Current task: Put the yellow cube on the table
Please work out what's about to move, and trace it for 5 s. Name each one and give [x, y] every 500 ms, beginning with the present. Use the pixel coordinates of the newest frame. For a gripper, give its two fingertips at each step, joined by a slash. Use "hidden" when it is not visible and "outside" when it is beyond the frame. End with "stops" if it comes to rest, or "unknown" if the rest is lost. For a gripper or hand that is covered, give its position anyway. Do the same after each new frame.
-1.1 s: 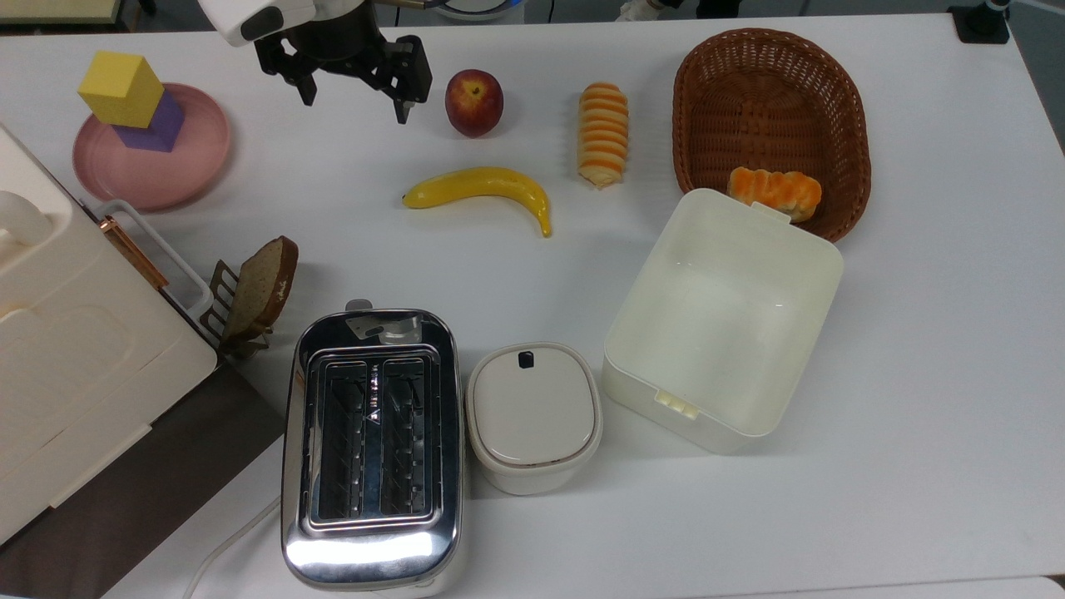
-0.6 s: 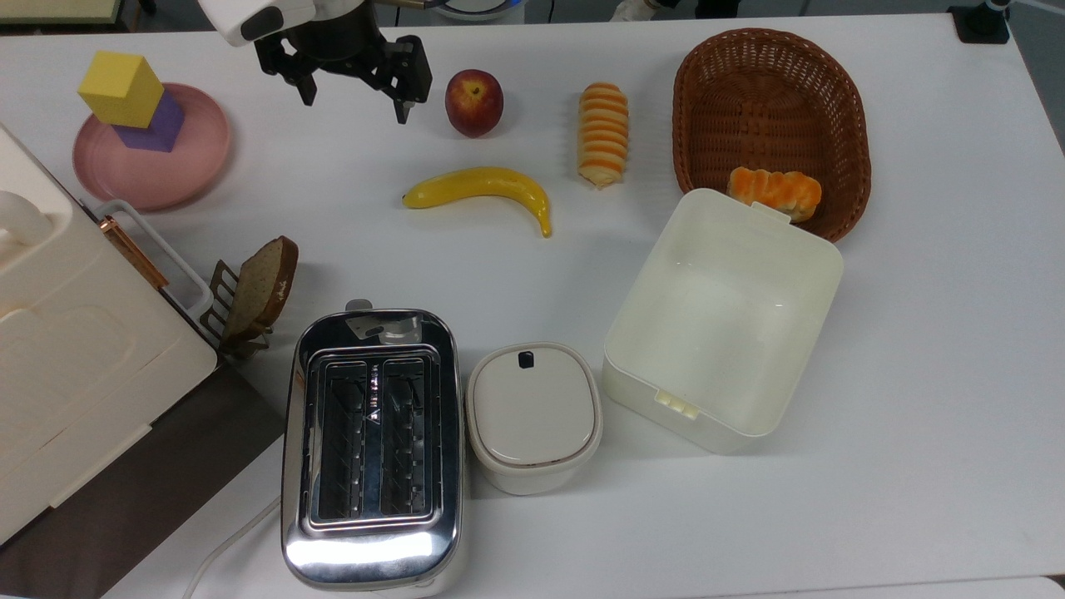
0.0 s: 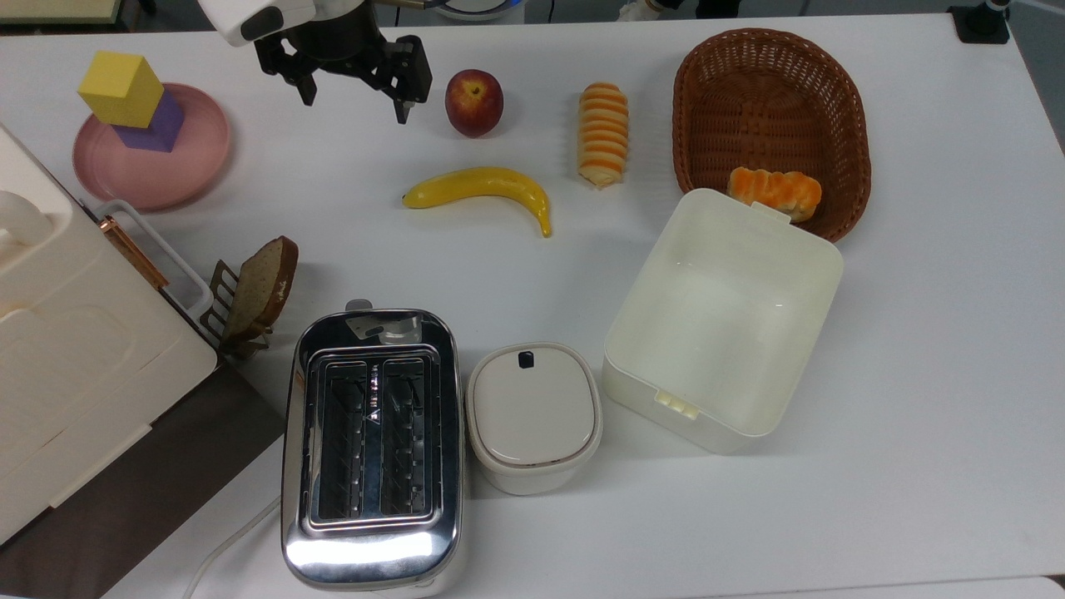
yellow cube: [122, 90] [122, 90] [122, 90] [122, 90] [122, 90] [122, 90] [122, 90] [120, 90] [129, 101] [185, 145] [335, 209]
gripper: [314, 99]/[399, 115] [316, 100]/[401, 115] [325, 104]/[409, 119] [344, 111]/[427, 122] [335, 106]/[418, 119] [153, 48]/[235, 68] [74, 42]/[152, 56] [78, 61]/[152, 74] [85, 76]/[145, 87] [144, 122]/[189, 128] [321, 198]/[365, 204]

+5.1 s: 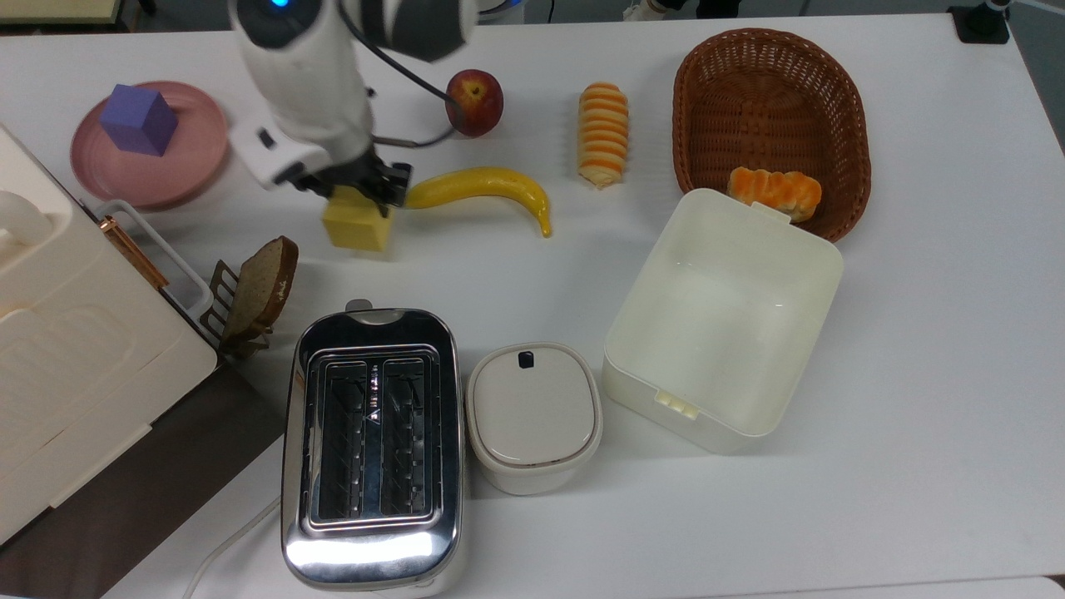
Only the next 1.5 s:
yellow cube: [358, 218] [375, 232] stops
gripper: [336, 202]/[379, 209] [348, 220]/[411, 230] [311, 155]/[390, 168] [254, 43]/[339, 59]

